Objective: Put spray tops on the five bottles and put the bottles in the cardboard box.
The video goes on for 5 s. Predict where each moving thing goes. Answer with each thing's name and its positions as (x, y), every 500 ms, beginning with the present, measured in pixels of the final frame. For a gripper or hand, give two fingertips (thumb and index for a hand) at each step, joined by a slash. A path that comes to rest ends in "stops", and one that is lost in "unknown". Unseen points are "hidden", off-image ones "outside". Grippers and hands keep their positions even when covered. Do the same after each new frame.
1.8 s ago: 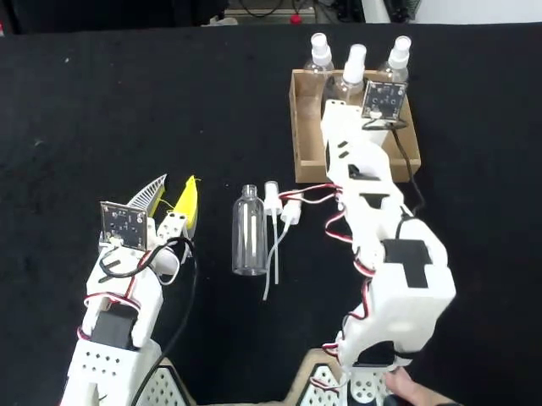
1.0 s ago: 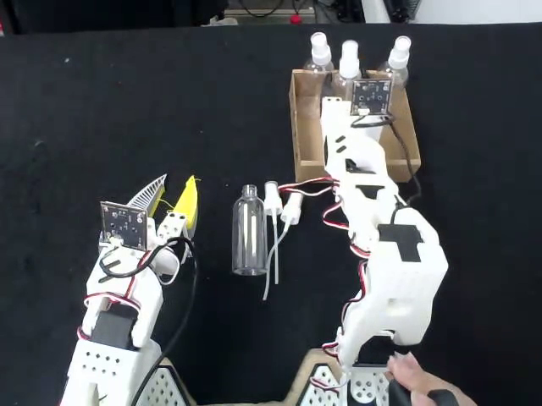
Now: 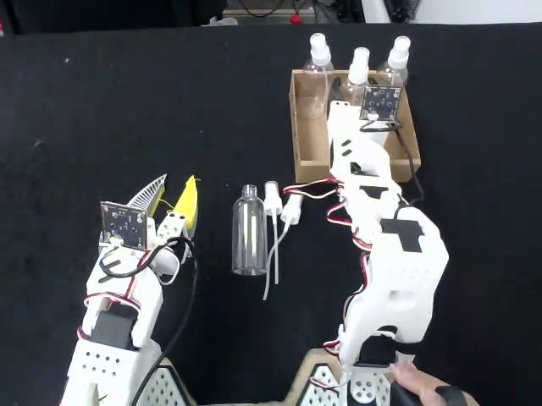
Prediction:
left gripper: (166, 174)/(193, 176) (166, 174)/(193, 176) (166, 174)/(193, 176) (166, 174)/(193, 176) (166, 174)/(193, 176) (166, 174)/(193, 176) (166, 174)/(193, 176) (166, 174)/(193, 176) (164, 174)/(191, 175) (154, 173)/(181, 173) (141, 172)/(168, 169)
right gripper: (338, 78)/(372, 78) (338, 78)/(372, 78) (333, 80)/(367, 80) (330, 83)/(366, 83) (332, 87)/(369, 87) (331, 92)/(371, 91) (348, 85)/(386, 87) (367, 103)/(406, 106) (346, 140)/(389, 141) (262, 180)/(300, 167) (235, 217)/(272, 200)
human hand: (391, 366)/(404, 359) (378, 375)/(390, 366) (362, 382)/(377, 372) (364, 388)/(378, 375) (362, 396)/(377, 376) (370, 398)/(386, 375) outside outside outside outside outside

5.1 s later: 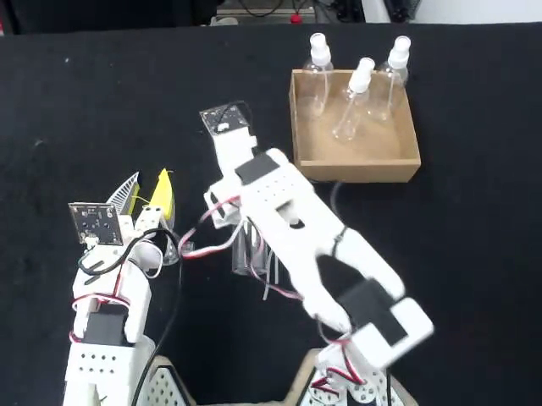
clear plastic bottle: (249, 232) (248, 234) (265, 232) (292, 225) hidden hidden hidden hidden hidden (473, 255) hidden
right gripper: (233, 224)/(269, 207) (232, 230)/(264, 218) (247, 225)/(278, 216) (312, 224)/(343, 219) (411, 243)/(439, 250) (492, 259)/(518, 275) (499, 262)/(524, 279) (495, 262)/(522, 280) (494, 261)/(521, 279) (475, 246)/(504, 261) (454, 234)/(484, 246)

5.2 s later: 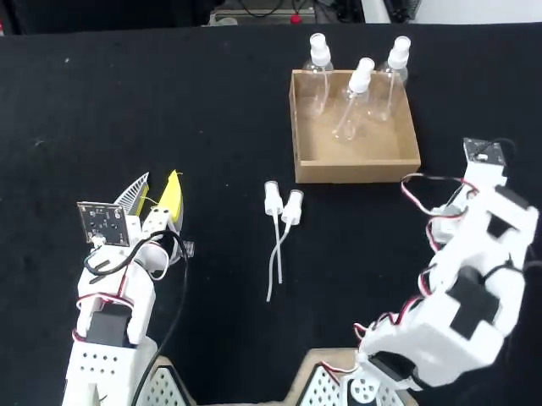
clear plastic bottle: hidden hidden hidden hidden hidden hidden (500, 233) (448, 201) (389, 190) (376, 192) (374, 195)
left gripper: (148, 173)/(175, 170) (148, 173)/(175, 170) (148, 173)/(175, 170) (148, 173)/(175, 170) (148, 173)/(175, 170) (154, 179)/(181, 177) (163, 189)/(190, 189) (168, 189)/(195, 191) (190, 197)/(216, 199) (224, 200)/(250, 202) (253, 201)/(280, 202)
right gripper: (449, 233)/(479, 244) (448, 237)/(479, 250) (444, 238)/(476, 252) (443, 239)/(475, 252) (443, 240)/(474, 252) (459, 227)/(490, 238) (484, 206)/(518, 214) (438, 178)/(476, 186) (373, 180)/(412, 181) (358, 185)/(397, 184) (356, 187)/(395, 186)

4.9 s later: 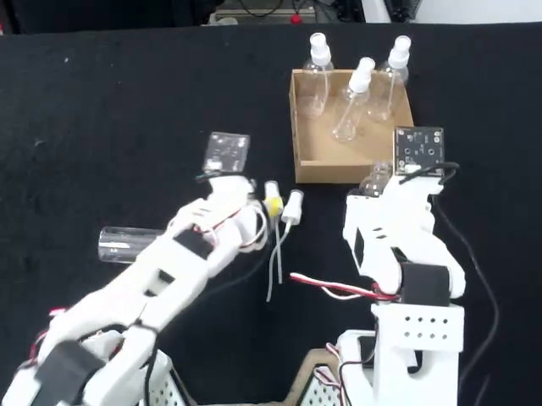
white spray top: (275, 215) (274, 215) (273, 215) (271, 215) (253, 210) (253, 210) (253, 209) (251, 206) (243, 207) (221, 207) (188, 196)
left gripper: (252, 201)/(279, 202) (257, 202)/(284, 203) (263, 203)/(289, 203) (260, 200)/(285, 201) (249, 199)/(271, 206) (252, 196)/(273, 207) (254, 193)/(273, 206) (255, 190)/(271, 201) (248, 190)/(262, 200) (227, 189)/(241, 198) (192, 178)/(207, 185)

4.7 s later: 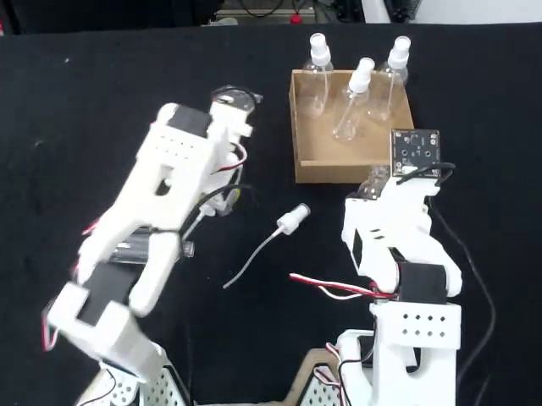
clear plastic bottle: (373, 197) (373, 197) (344, 195) (284, 191) (254, 186) (252, 183) (252, 183) (255, 186) stops
white spray top: (212, 203) (172, 192) (147, 182) (139, 168) (135, 135) (149, 83) (193, 47) (214, 54) (249, 64) (245, 70) (243, 79)
left gripper: (218, 185)/(232, 194) (175, 174)/(190, 179) (150, 166)/(166, 169) (141, 154)/(159, 156) (134, 113)/(153, 114) (143, 59)/(168, 57) (179, 25)/(212, 22) (202, 31)/(235, 32) (238, 44)/(273, 47) (234, 49)/(267, 52) (232, 59)/(263, 61)
right gripper: (355, 189)/(394, 188) (354, 189)/(393, 188) (323, 188)/(361, 182) (259, 185)/(296, 168) (226, 179)/(265, 157) (223, 175)/(264, 154) (223, 173)/(265, 155) (227, 175)/(271, 157) (230, 179)/(273, 160) stops

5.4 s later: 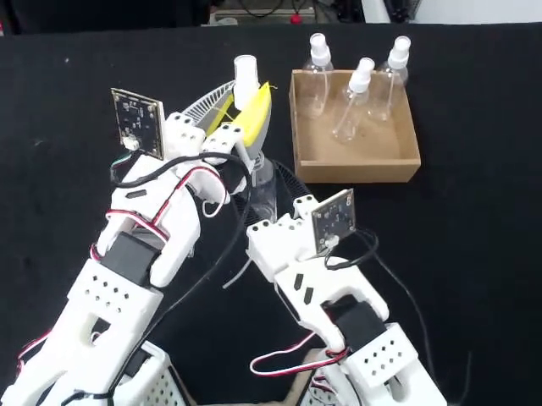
clear plastic bottle: (257, 189) (257, 189) (257, 189) (257, 189) (257, 189) (257, 189) (258, 189) (274, 183) (331, 159) (328, 141) (325, 126)
white spray top: (249, 100) (240, 117) (249, 144) (252, 155) (252, 155) (252, 156) (254, 158) (271, 152) (337, 125) (333, 107) (330, 91)
left gripper: (240, 79)/(268, 83) (229, 98)/(258, 101) (230, 108)/(285, 121) (216, 96)/(277, 107) (193, 70)/(247, 71) (199, 87)/(250, 87) (180, 105)/(232, 105) (146, 143)/(196, 138) (122, 203)/(169, 193) (129, 213)/(173, 203) (135, 221)/(176, 211)
right gripper: (230, 179)/(273, 160) (229, 180)/(272, 160) (230, 180)/(272, 160) (230, 180)/(273, 161) (230, 180)/(273, 161) (230, 180)/(273, 161) (231, 179)/(274, 160) (248, 172)/(293, 156) (310, 140)/(356, 135) (306, 122)/(350, 118) (304, 106)/(347, 103)

